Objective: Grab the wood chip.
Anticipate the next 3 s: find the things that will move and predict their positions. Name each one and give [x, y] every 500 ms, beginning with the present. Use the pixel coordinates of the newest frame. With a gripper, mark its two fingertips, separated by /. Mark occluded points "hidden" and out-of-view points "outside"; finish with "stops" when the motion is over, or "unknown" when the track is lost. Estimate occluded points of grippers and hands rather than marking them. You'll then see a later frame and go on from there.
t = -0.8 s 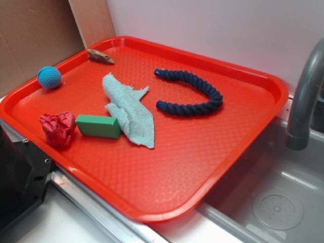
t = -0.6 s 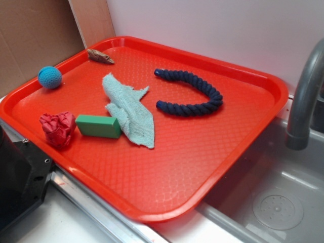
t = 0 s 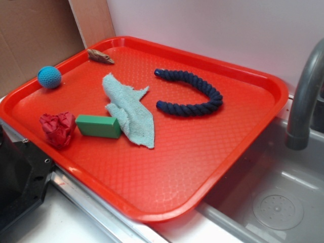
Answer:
brown wood chip: [100, 56] [100, 56] [100, 56] [100, 56] [101, 56] [100, 55] [93, 37]
robot's right gripper: outside [60, 9]/outside [63, 14]/outside [87, 55]/[118, 45] [93, 63]/[122, 54] [96, 62]/[112, 57] [96, 46]/[111, 43]

